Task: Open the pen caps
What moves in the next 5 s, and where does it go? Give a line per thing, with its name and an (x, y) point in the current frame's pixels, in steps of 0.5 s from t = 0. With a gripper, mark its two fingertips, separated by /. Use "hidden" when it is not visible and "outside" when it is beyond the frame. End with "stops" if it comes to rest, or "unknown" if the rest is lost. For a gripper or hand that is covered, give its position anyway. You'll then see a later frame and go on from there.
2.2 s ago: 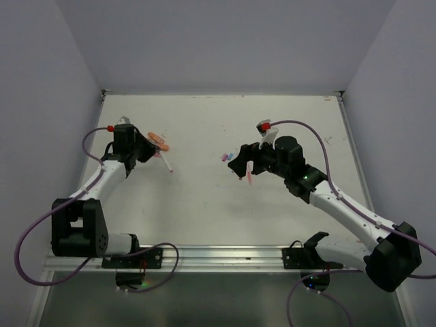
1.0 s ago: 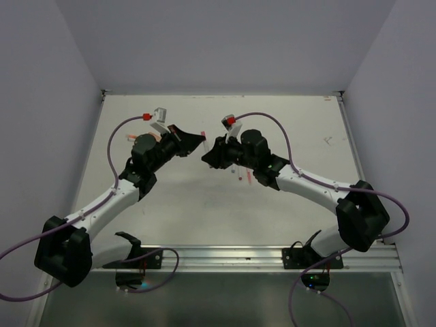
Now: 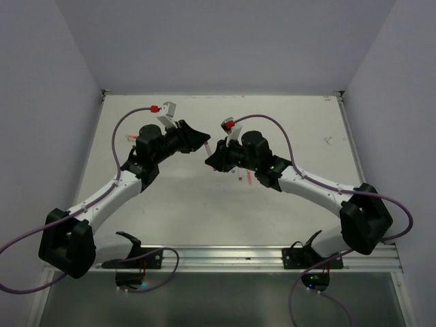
white pen with red end: (210, 154) (210, 154) (209, 154) (212, 154) (212, 156) (203, 169) (220, 186) (255, 164) (256, 166) (254, 168) (254, 169)
red pen cap: (206, 141) hidden hidden hidden hidden hidden hidden hidden hidden (216, 154) (216, 154)
robot's left gripper: (204, 136)/(209, 136) (207, 137)/(210, 137) (209, 137)/(210, 137) (210, 138)/(211, 138) (207, 130)/(209, 130) (184, 104)/(186, 104) (168, 73)/(170, 72) (206, 131)/(207, 130) (215, 149)/(217, 149) (216, 152)/(220, 152) (208, 151)/(217, 151)
robot's right gripper: (206, 161)/(208, 159) (206, 161)/(208, 159) (205, 161)/(207, 160) (209, 165)/(211, 164) (209, 160)/(211, 158) (201, 175)/(203, 174) (218, 196)/(220, 195) (254, 168)/(257, 168) (255, 169)/(257, 169) (253, 172)/(255, 172) (249, 166)/(258, 165)

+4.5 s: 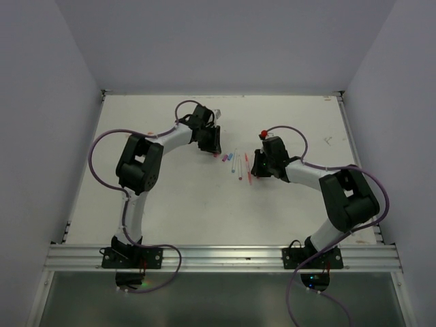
pink highlighter with mauve barrel: hidden hidden (149, 153) (149, 153) (149, 153) (148, 154) (154, 159) (167, 166) (202, 158) hidden hidden
translucent pink cap: hidden hidden (158, 155) (158, 155) (158, 155) (156, 156) (160, 164) (167, 174) (194, 168) hidden hidden
robot's left gripper: (216, 152)/(221, 152) (206, 150)/(216, 149) (149, 146)/(168, 135) (137, 157)/(150, 146) (140, 162)/(150, 153) (141, 159)/(150, 151) (143, 161)/(146, 158) (164, 166)/(165, 166) (205, 157)/(206, 157) (217, 157)/(218, 158) (219, 156)/(219, 157)
robot's right gripper: (252, 172)/(255, 172) (249, 165)/(259, 165) (251, 153)/(272, 152) (252, 154)/(273, 153) (252, 155)/(273, 154) (252, 155)/(273, 154) (251, 156)/(272, 155) (244, 158)/(263, 156) (232, 141)/(248, 140) (223, 144)/(236, 146) (222, 150)/(231, 151)

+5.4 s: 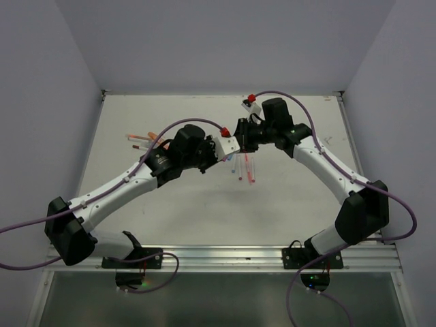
pink highlighter with mauve barrel: hidden (225, 157) (224, 148) (219, 143) (214, 139) (213, 141) (212, 141) (213, 142) (214, 143) (215, 145) (215, 149)
translucent pink cap: hidden (215, 161) (213, 147) (207, 139) (202, 135) (201, 135) (202, 133) hidden hidden hidden hidden
robot's left gripper: (219, 156)/(219, 157) (198, 137)/(213, 151) (189, 147)/(200, 138) (199, 141)/(203, 130) (200, 137)/(202, 127) (201, 131)/(201, 129) (200, 128)/(200, 126) (210, 127)/(211, 127) (216, 125)/(217, 125) (214, 126)/(216, 126) (211, 130)/(213, 130)
robot's right gripper: (224, 151)/(225, 151) (229, 152)/(230, 152) (230, 146)/(231, 145) (225, 138)/(226, 137) (219, 140)/(220, 140) (215, 142)/(217, 142) (216, 153)/(229, 146) (211, 148)/(229, 138) (209, 154)/(221, 148) (212, 152)/(214, 151) (213, 157)/(215, 156)

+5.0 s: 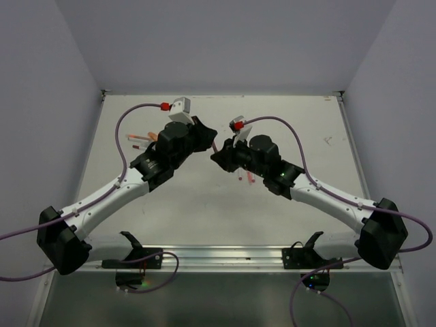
pink highlighter with mauve barrel: (215, 149) (215, 150) (228, 167) (261, 157) (264, 167) (259, 170) stops
translucent pink cap: hidden hidden (195, 110) (203, 129) (204, 152) (211, 157) stops
robot's left gripper: (211, 130)/(213, 129) (210, 131)/(212, 130) (195, 92)/(197, 91) (204, 129)/(206, 129) (206, 151)/(208, 151) (209, 152)/(214, 152) (198, 143)/(213, 143) (146, 138)/(166, 128) (125, 154)/(133, 146) (130, 150)/(136, 143) (132, 150)/(136, 145)
robot's right gripper: (213, 156)/(215, 155) (212, 157)/(214, 157) (222, 175)/(223, 175) (260, 162)/(262, 162) (263, 173)/(265, 173) (259, 174)/(261, 174) (255, 169)/(266, 170) (257, 144)/(280, 145) (257, 147)/(280, 148) (256, 150)/(278, 151) (256, 152)/(278, 152)

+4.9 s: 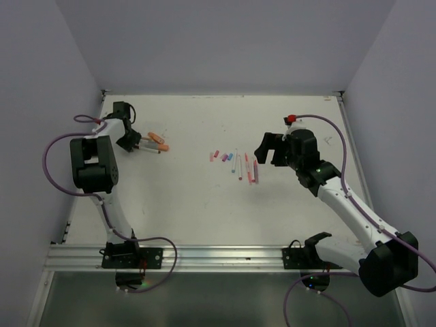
white pen with brown end: (146, 149) (143, 163) (163, 171) (190, 162) (199, 159) (201, 160) (202, 161) (203, 162) (203, 162) (205, 170) (208, 178)
brown pen cap: (136, 147) (136, 157) (157, 161) (186, 148) (196, 145) (196, 145) hidden (198, 150) hidden hidden hidden
robot's left gripper: (132, 150)/(136, 144) (133, 156)/(134, 156) (158, 157)/(159, 156) (186, 145)/(187, 145) (194, 142)/(195, 142) (194, 141)/(197, 141) (198, 146)/(202, 145) (199, 143)/(202, 143) (199, 144)/(203, 144) (200, 143)/(201, 143) (187, 130)/(188, 129)
robot's right gripper: (256, 152)/(278, 152) (252, 153)/(273, 152) (231, 162)/(249, 157) (206, 170)/(221, 164) (192, 166)/(201, 161) (196, 163)/(197, 163) (197, 165)/(199, 164) (198, 167)/(200, 165) (199, 167)/(200, 166) (199, 167)/(201, 166) (201, 174)/(203, 172)

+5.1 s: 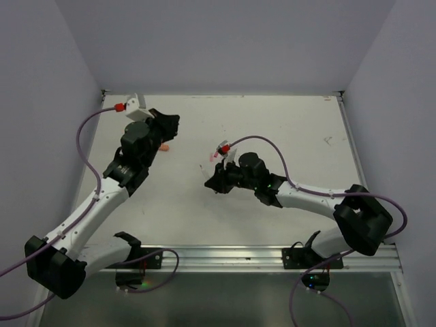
white pen with brown end: (208, 179) (239, 174) (262, 165) (264, 169) (261, 171) stops
grey highlighter with orange cap: (157, 146) hidden hidden hidden hidden hidden (157, 146) (157, 146) (157, 146) (155, 151) (151, 161)
robot's left gripper: (177, 117)/(178, 117) (182, 112)/(183, 112) (202, 142)/(203, 142) (205, 153)/(207, 153) (204, 155)/(209, 154) (177, 139)/(194, 134) (147, 132)/(168, 131) (157, 138)/(174, 146) (153, 140)/(170, 147) (154, 145)/(169, 151) (157, 157)/(166, 158)
robot's right gripper: (205, 183)/(207, 181) (229, 181)/(231, 180) (263, 168)/(265, 168) (261, 172)/(263, 172) (258, 171)/(264, 172) (255, 155)/(273, 157) (255, 151)/(276, 152) (254, 156)/(274, 156) stops

